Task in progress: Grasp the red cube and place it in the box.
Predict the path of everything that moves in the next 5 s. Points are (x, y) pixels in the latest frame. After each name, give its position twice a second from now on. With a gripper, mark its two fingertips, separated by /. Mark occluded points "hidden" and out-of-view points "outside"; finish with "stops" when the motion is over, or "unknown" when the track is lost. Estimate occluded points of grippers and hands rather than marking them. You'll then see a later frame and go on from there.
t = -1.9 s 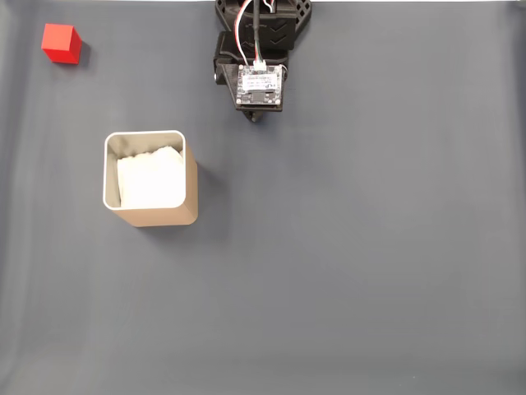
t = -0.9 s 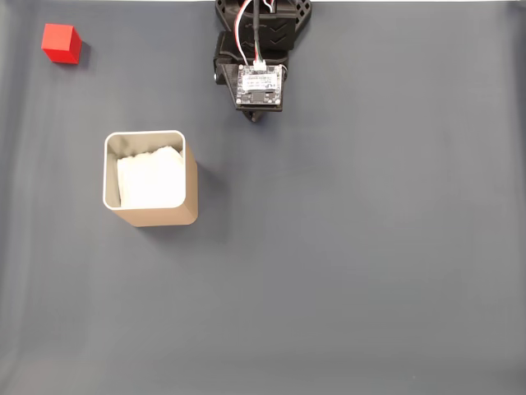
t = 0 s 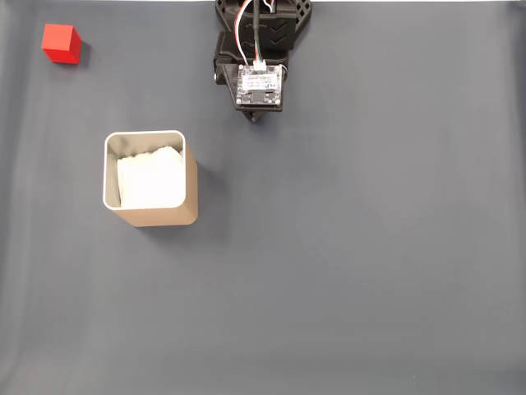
black robot gripper: (251, 120)/(255, 122) (251, 121)/(255, 122) (251, 121)/(255, 123) (248, 133)/(253, 134) (238, 140)/(244, 142) (200, 129)/(207, 133) (139, 98)/(145, 103) (100, 69)/(104, 75) (85, 60)/(89, 67) (74, 41)/(75, 54) (62, 22)/(62, 40)

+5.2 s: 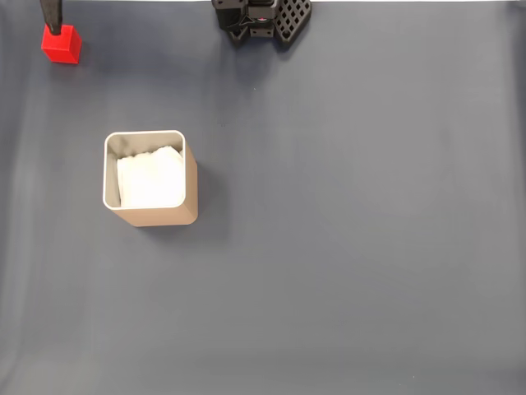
black robot gripper: (57, 13)/(56, 34) (82, 5)/(84, 49) (79, 7)/(77, 63) (68, 12)/(63, 74) (63, 16)/(55, 79) (59, 16)/(47, 77) (56, 14)/(44, 74) (56, 16)/(43, 76) (58, 17)/(43, 75) (63, 18)/(45, 74) (68, 21)/(52, 76)

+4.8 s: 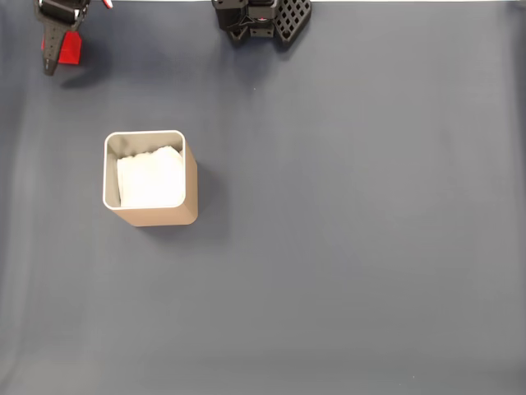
red cube: (62, 44) (62, 44) (62, 44) (62, 39) (62, 37) (53, 38) (37, 43) (21, 60) (28, 85) (49, 99) (98, 116)
black robot gripper: (67, 20)/(48, 75) (71, 23)/(55, 78) (71, 26)/(57, 72) (69, 26)/(59, 60) (69, 26)/(59, 57) (58, 26)/(51, 60) (41, 30)/(38, 67) (23, 49)/(25, 87) (24, 74)/(36, 114) (41, 91)/(66, 129) (85, 109)/(120, 145)

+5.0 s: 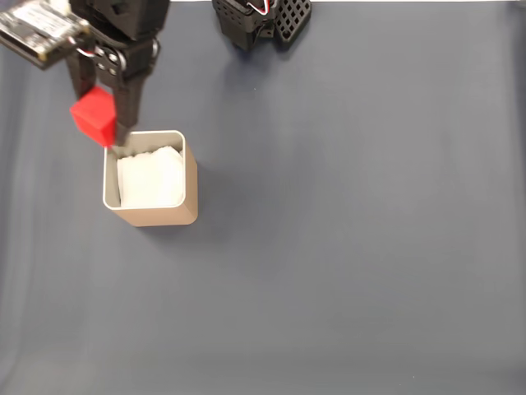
red cube: (98, 116) (125, 128) (128, 135) (128, 139) (133, 151) (156, 180) (157, 189) stops
black robot gripper: (85, 109)/(120, 145) (109, 121)/(147, 154) (111, 128)/(150, 161) (110, 131)/(150, 166) (111, 138)/(152, 171) (111, 147)/(179, 184) (111, 150)/(192, 188) (108, 149)/(184, 188) (112, 150)/(122, 159) (182, 162)/(188, 166) (256, 149)/(263, 150)

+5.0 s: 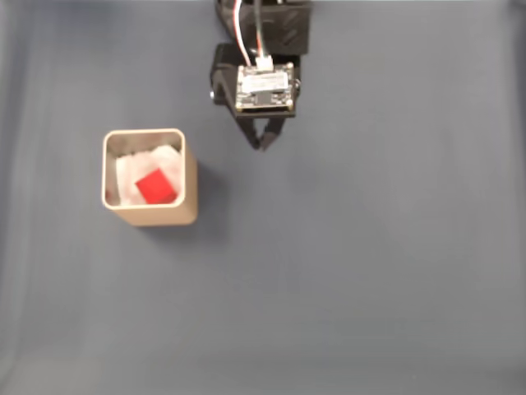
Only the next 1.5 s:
black robot gripper: (256, 149)/(263, 150) (254, 141)/(260, 142) (251, 132)/(257, 134) (250, 128)/(255, 129)

